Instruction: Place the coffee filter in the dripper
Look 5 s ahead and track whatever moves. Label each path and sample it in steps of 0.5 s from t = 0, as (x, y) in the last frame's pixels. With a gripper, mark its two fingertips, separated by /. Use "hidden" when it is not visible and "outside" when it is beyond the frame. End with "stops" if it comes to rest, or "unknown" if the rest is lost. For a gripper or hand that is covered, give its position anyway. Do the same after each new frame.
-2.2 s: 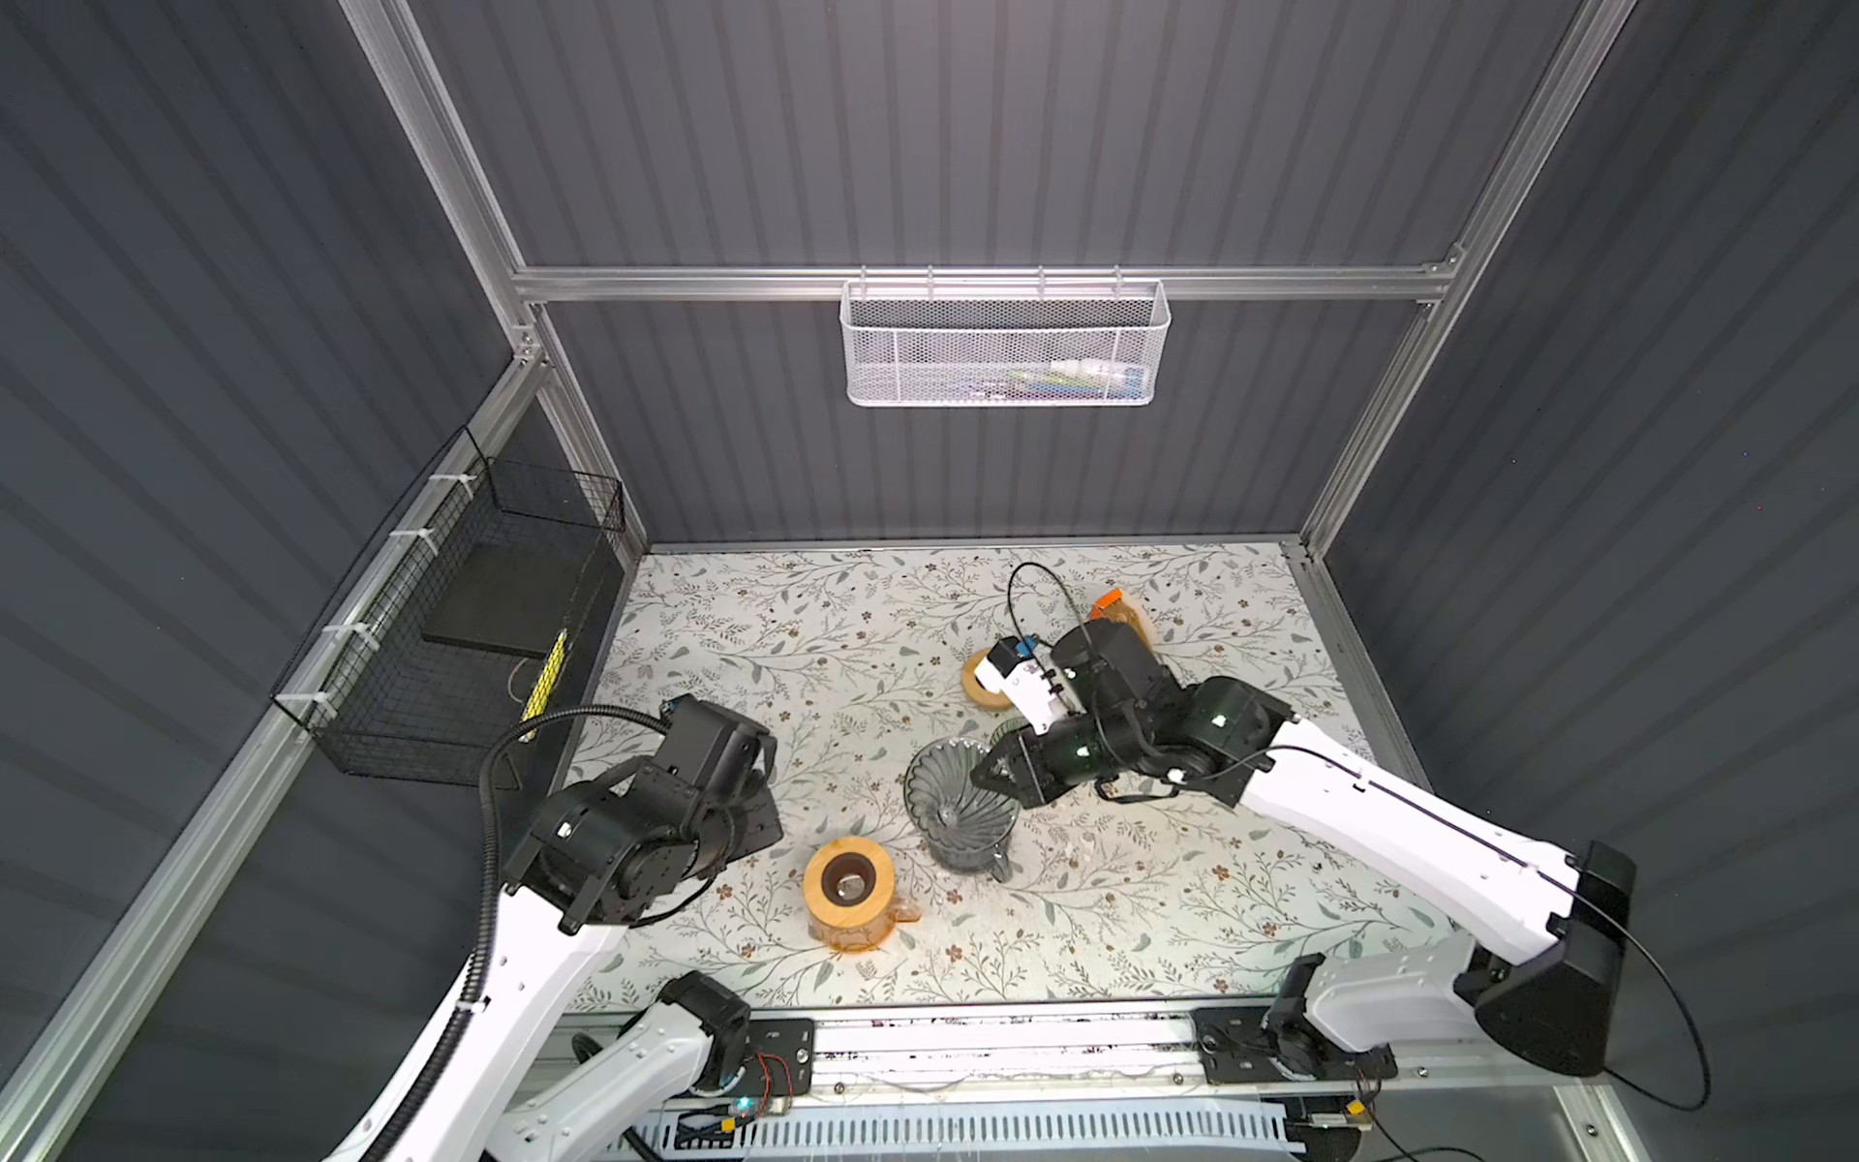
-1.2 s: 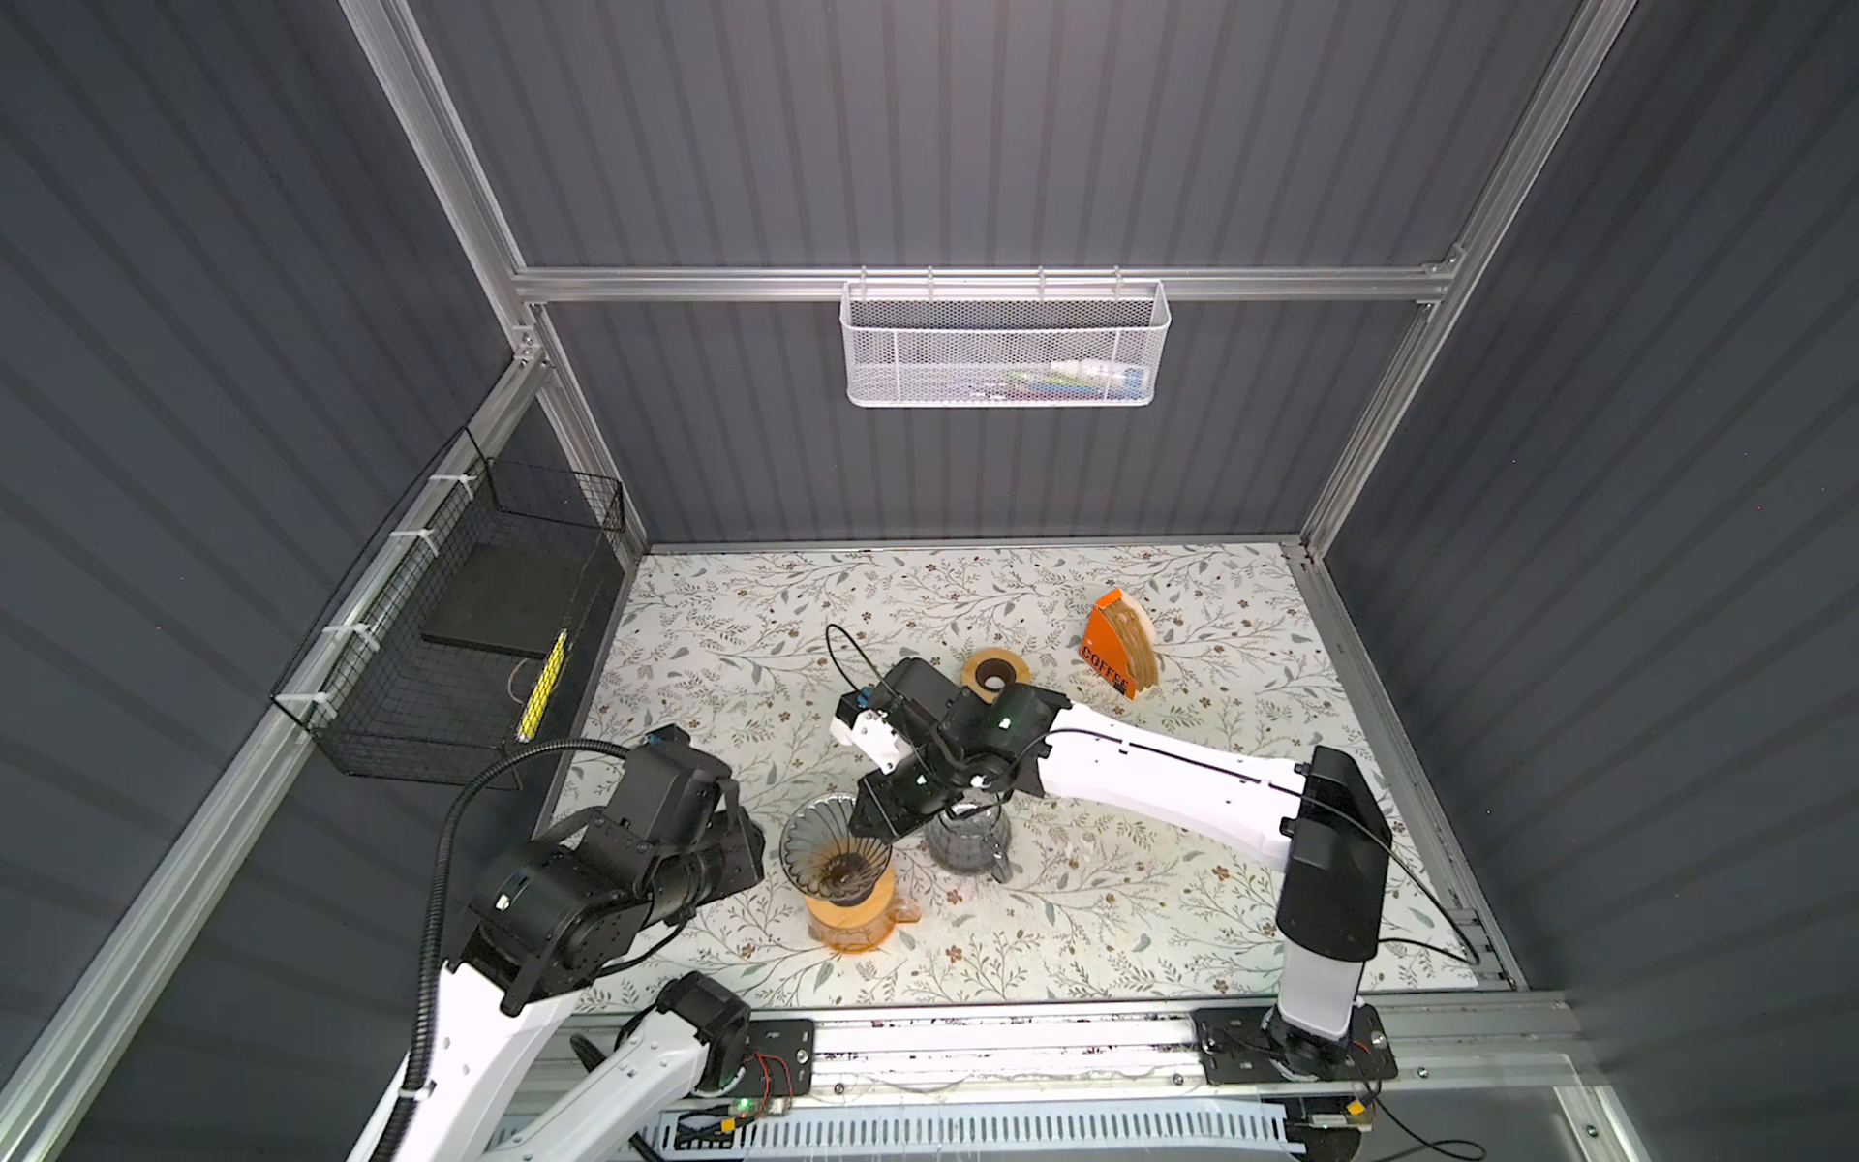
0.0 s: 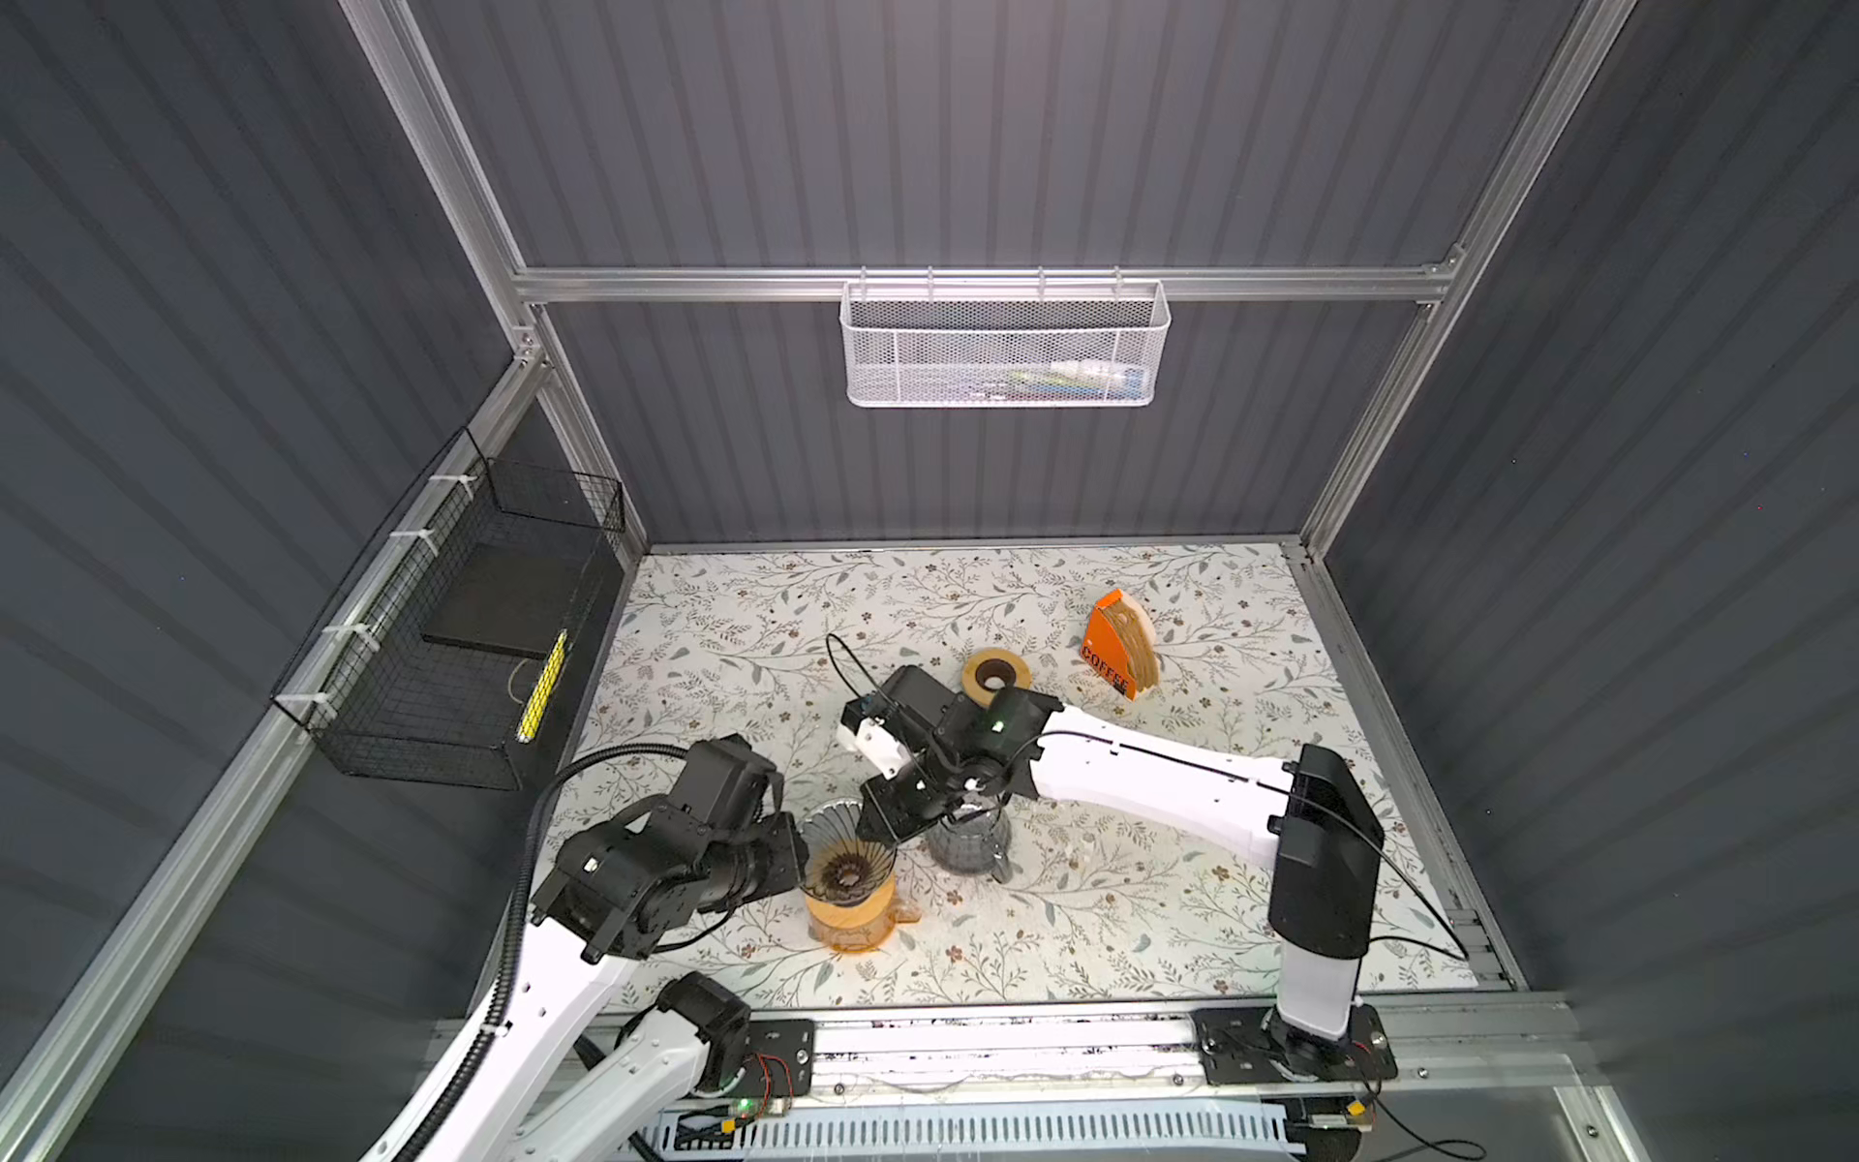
robot's right gripper: (860, 835)/(865, 833) (861, 836)/(865, 834) (861, 841)/(865, 839) (863, 843)/(867, 841) (865, 840)/(869, 838) (869, 839)/(873, 837) (869, 838)/(873, 836) (865, 839)/(869, 837) (861, 833)/(868, 828) (859, 833)/(876, 824) (860, 814)/(885, 798)

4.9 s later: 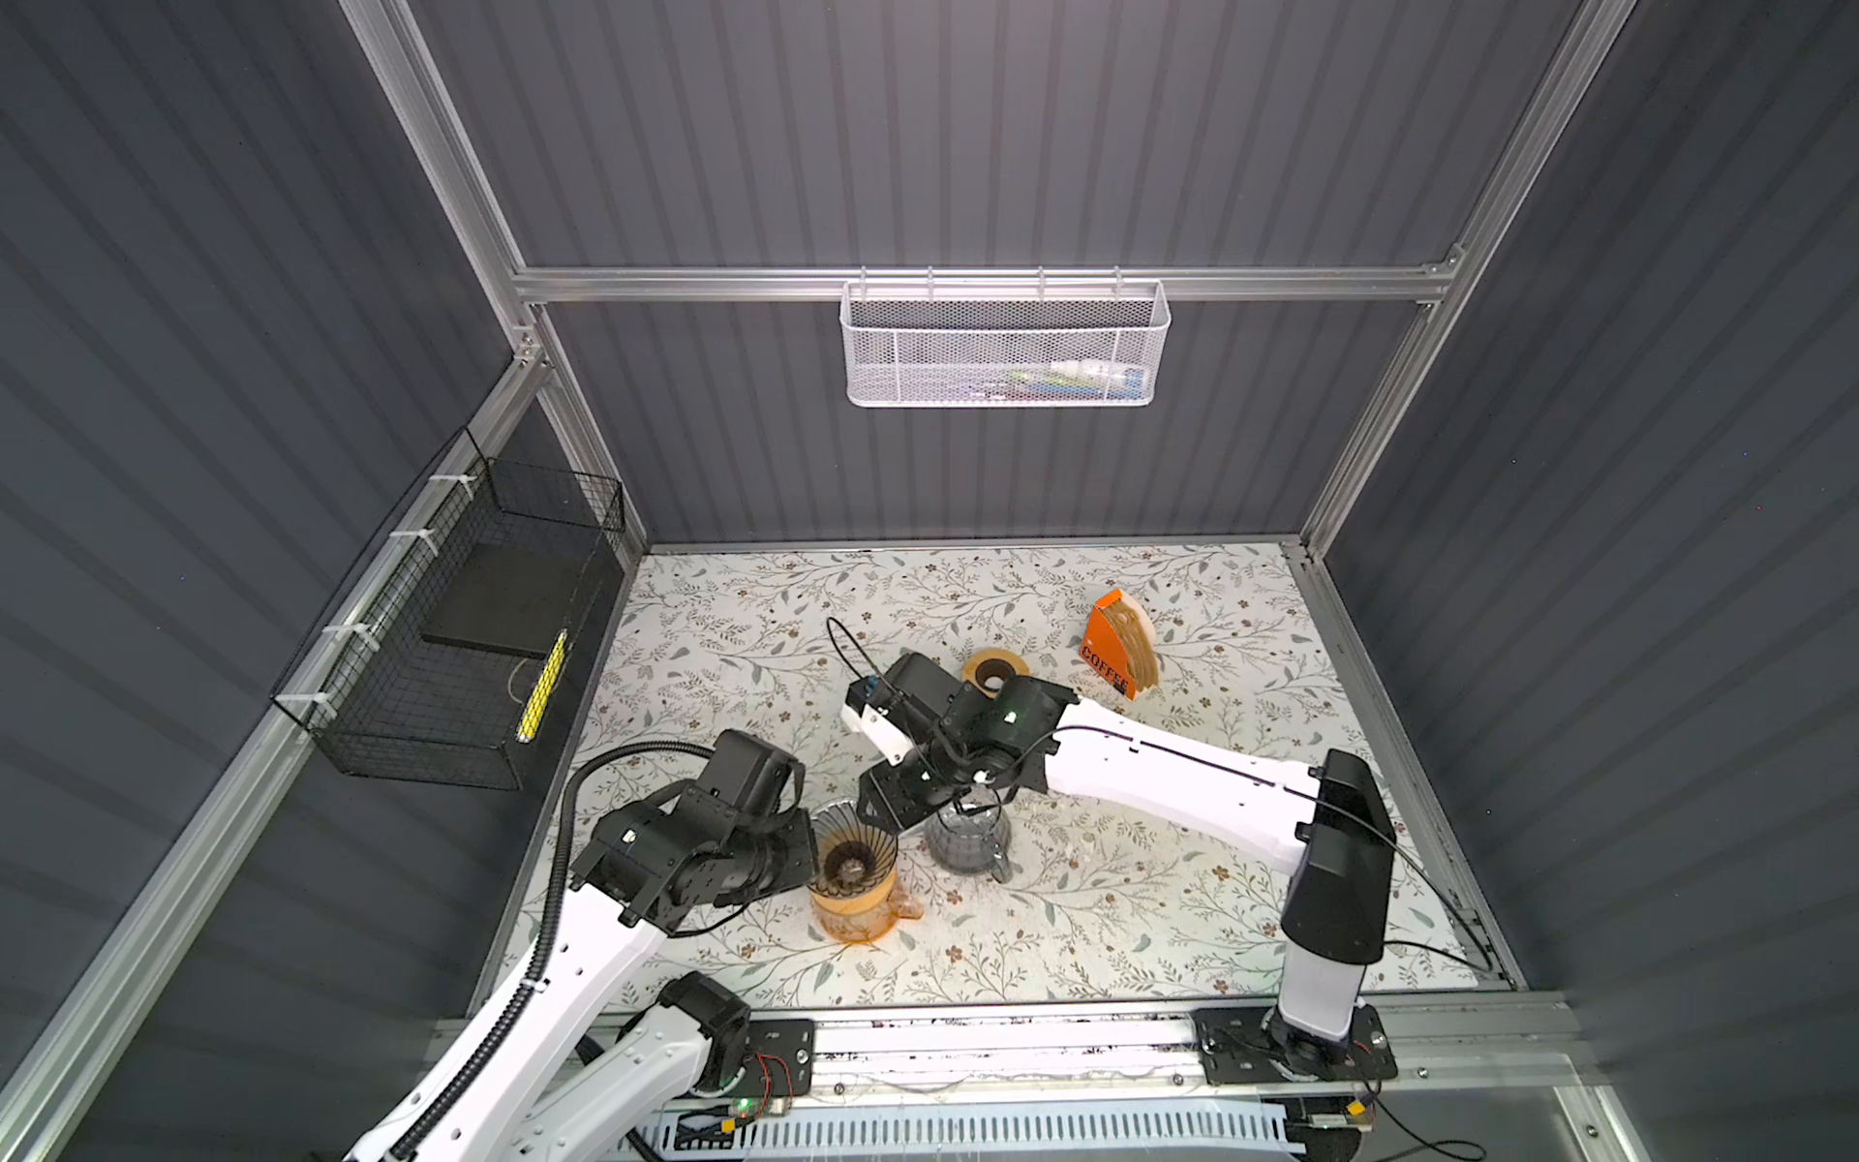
robot's left gripper: (797, 862)/(813, 858) (777, 837)/(799, 830) (819, 750)/(839, 744) (888, 687)/(905, 683) (903, 672)/(922, 668) stops
robot's right gripper: (859, 818)/(885, 802) (874, 788)/(901, 772) (1040, 710)/(1066, 705) (1133, 695)/(1149, 696) (1138, 679)/(1149, 682) (1130, 666)/(1140, 668) (1128, 671)/(1137, 673) stops

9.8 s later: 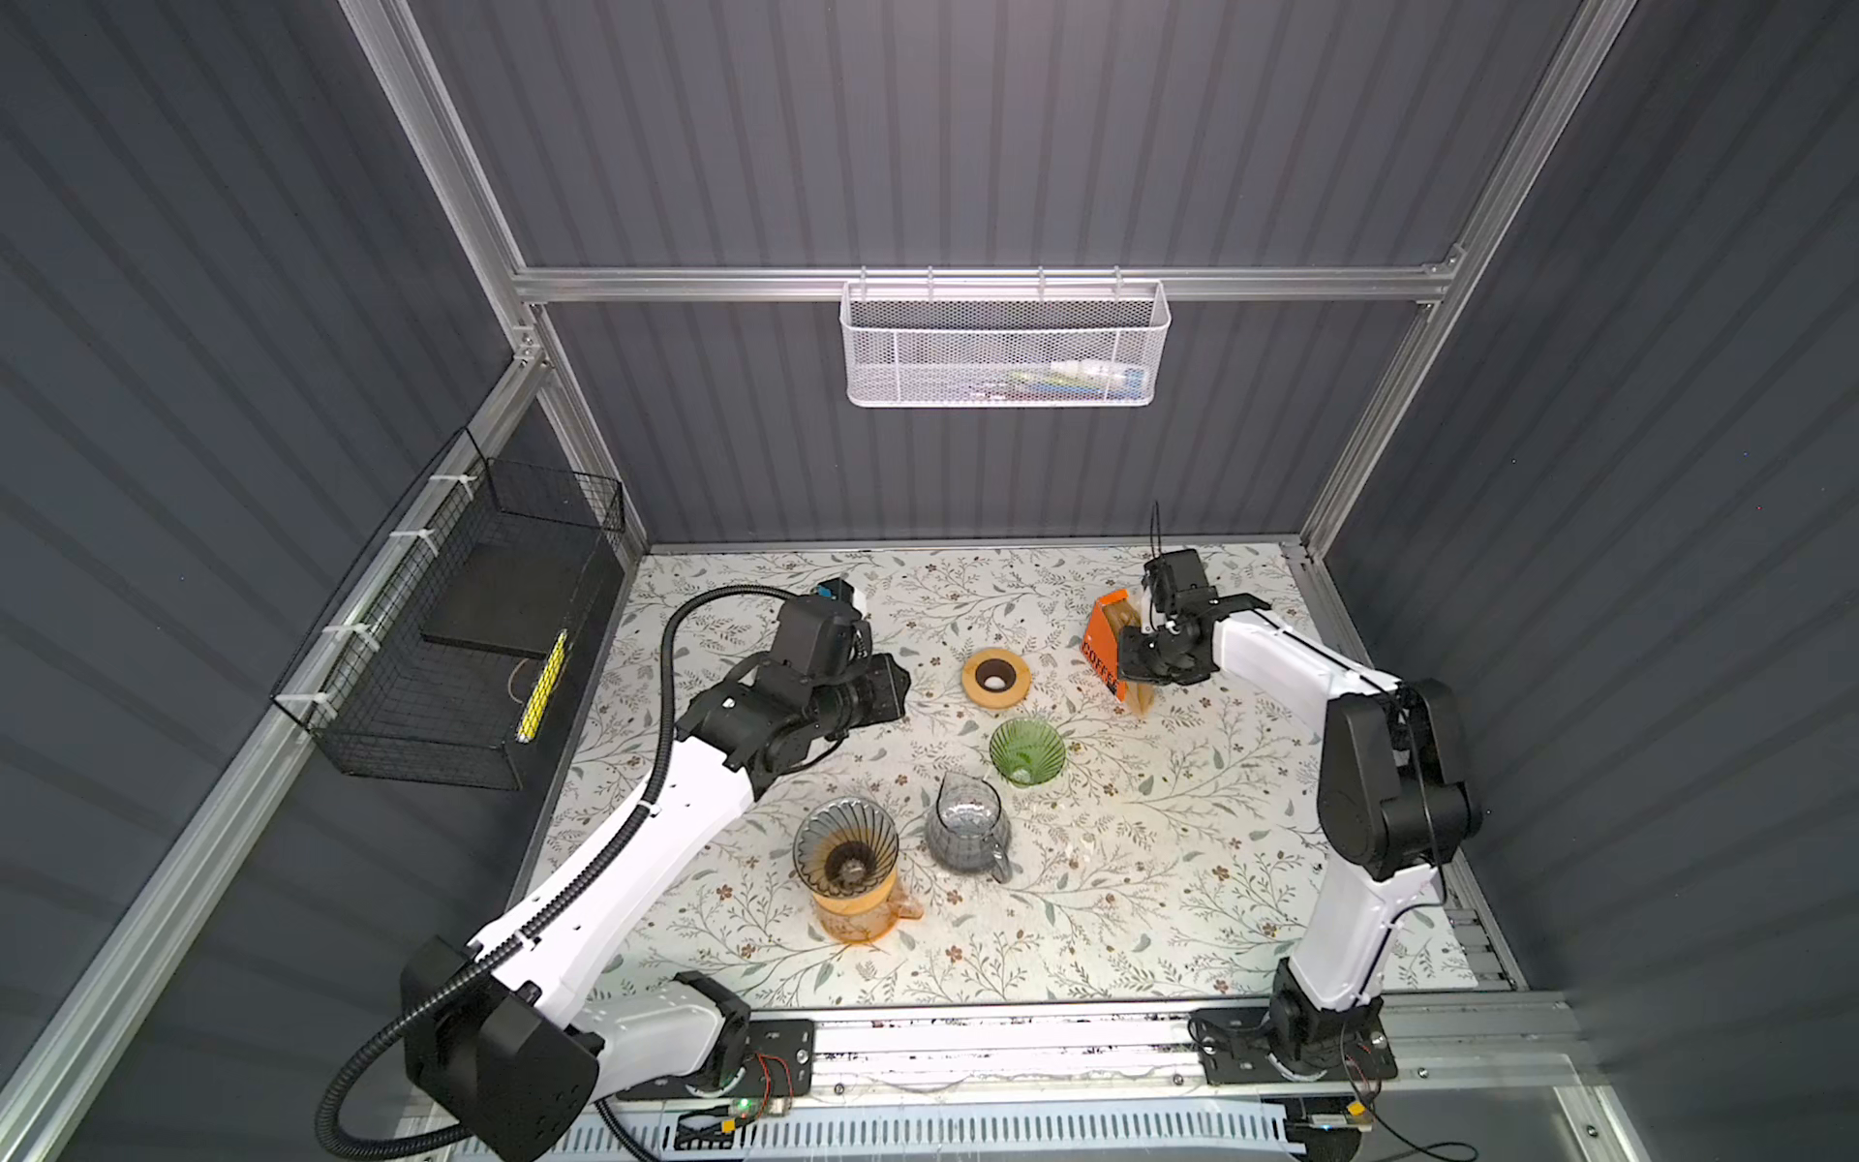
brown paper coffee filter: (1133, 668) (1136, 675) (1122, 676) (1048, 694) (940, 758) (879, 818) (874, 837) stops
robot's left gripper: (890, 684)/(909, 680) (881, 681)/(901, 677) (857, 706)/(878, 702) (762, 759)/(783, 753) (706, 815)/(731, 808) (688, 822)/(714, 815) (699, 813)/(725, 806) (723, 807)/(748, 802) (784, 799)/(804, 796) (837, 790)/(860, 787) (860, 793)/(887, 794)
robot's right gripper: (1129, 669)/(1129, 669) (1138, 670)/(1138, 670) (1136, 688)/(1137, 688) (1055, 668)/(1055, 668) (925, 777)/(926, 777) (876, 828)/(877, 827) (863, 843)/(868, 838) (849, 843)/(866, 825) (891, 801)/(912, 782) (934, 782)/(956, 768) (936, 764)/(958, 753)

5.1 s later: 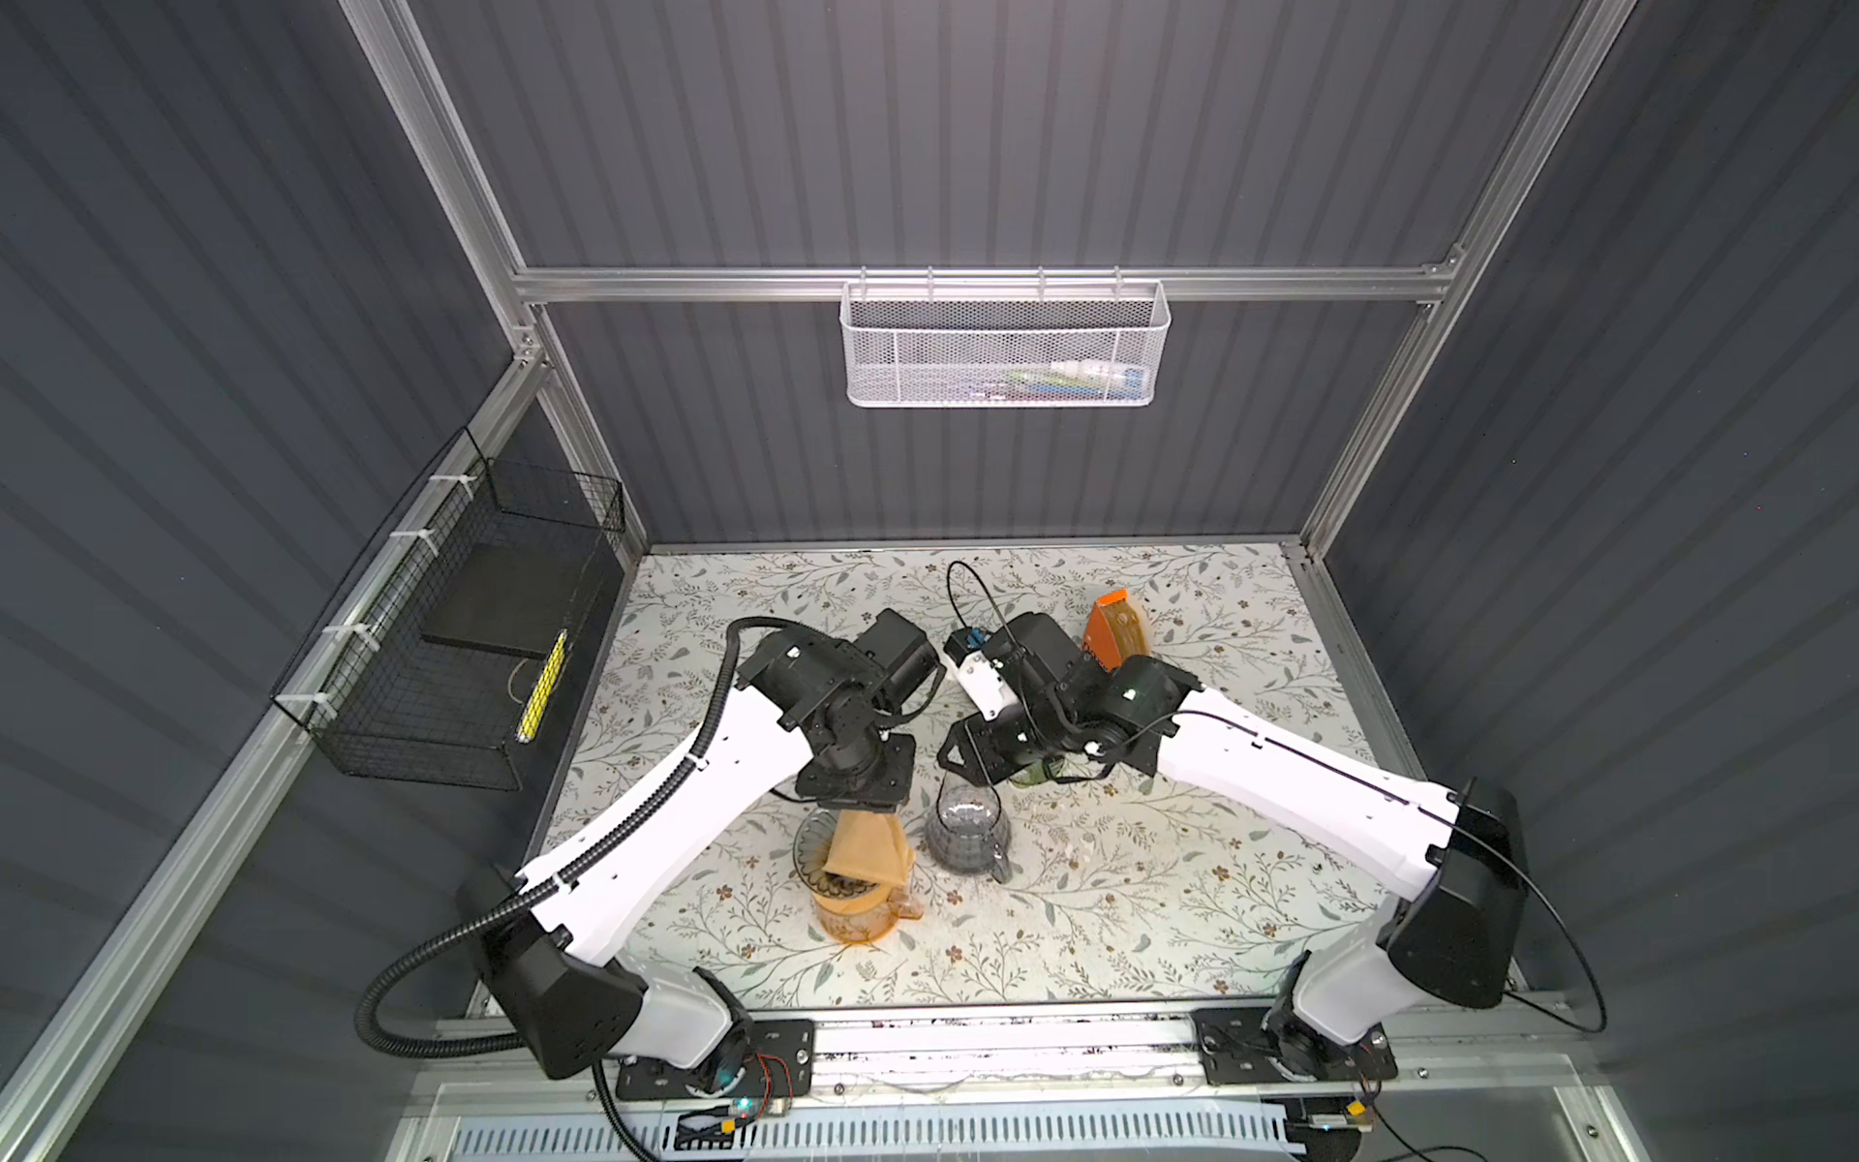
robot's left gripper: (861, 800)/(888, 803) (856, 813)/(883, 816) (849, 816)/(877, 819) (851, 813)/(879, 816) (836, 822)/(864, 825) (816, 843)/(843, 845) (815, 844)/(842, 845) (807, 850)/(834, 851) (799, 857)/(826, 857) (791, 866)/(818, 866) (790, 872)/(815, 871)
robot's right gripper: (939, 762)/(961, 751) (944, 761)/(965, 750) (940, 767)/(962, 755) (939, 768)/(961, 756) (930, 779)/(952, 766) (892, 818)/(912, 801) (869, 827)/(890, 811) stops

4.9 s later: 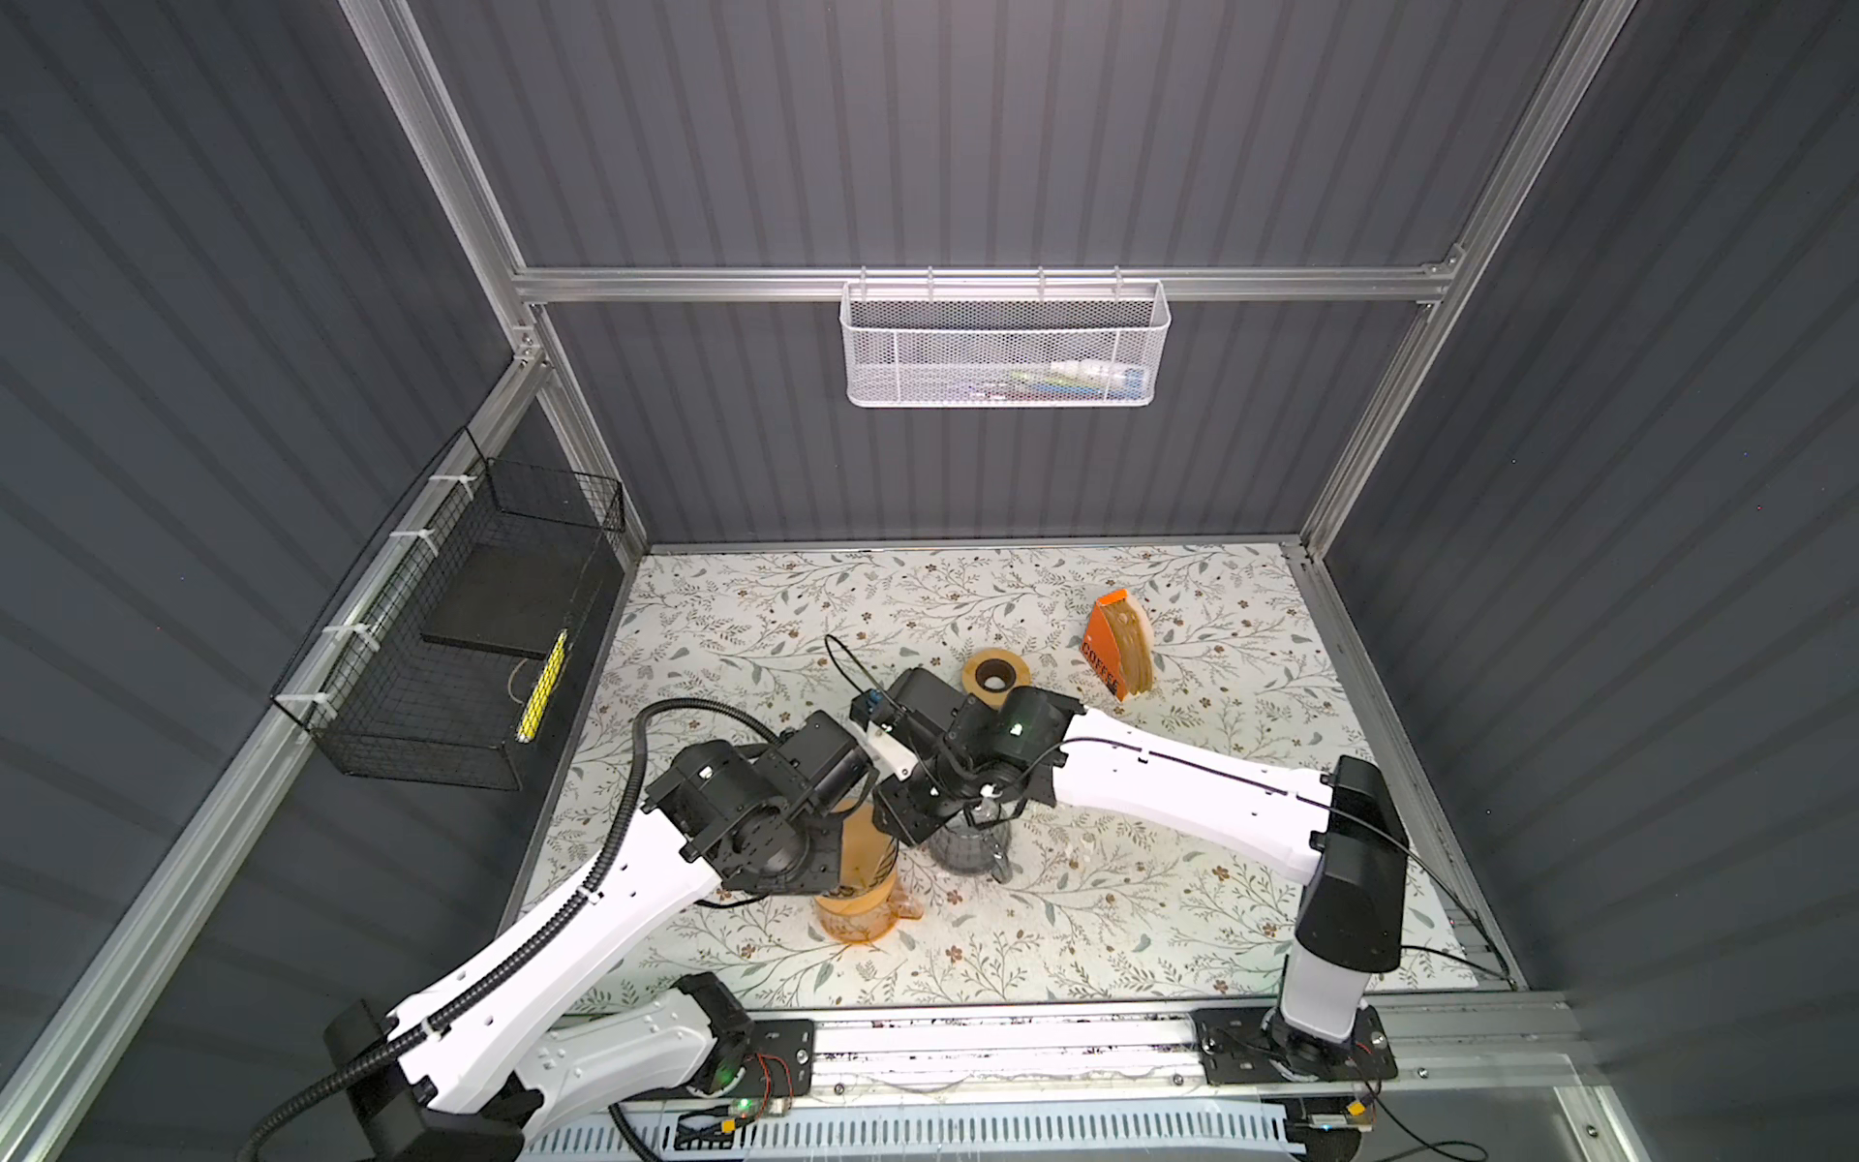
robot's left gripper: (790, 871)/(816, 871) (789, 872)/(814, 872) (789, 875)/(813, 874) (787, 875)/(811, 874) (787, 872)/(811, 871) (788, 870)/(811, 869) (786, 862)/(811, 861) (784, 862)/(808, 860) (781, 854)/(805, 852) (796, 831)/(820, 829) (828, 787)/(854, 784)
robot's right gripper: (876, 826)/(896, 811) (877, 831)/(897, 816) (880, 832)/(900, 816) (878, 832)/(898, 815) (879, 832)/(899, 816) (879, 832)/(899, 815) (877, 828)/(897, 811) (878, 829)/(898, 813) (890, 833)/(910, 817) (907, 822)/(927, 807) (978, 805)/(1001, 792)

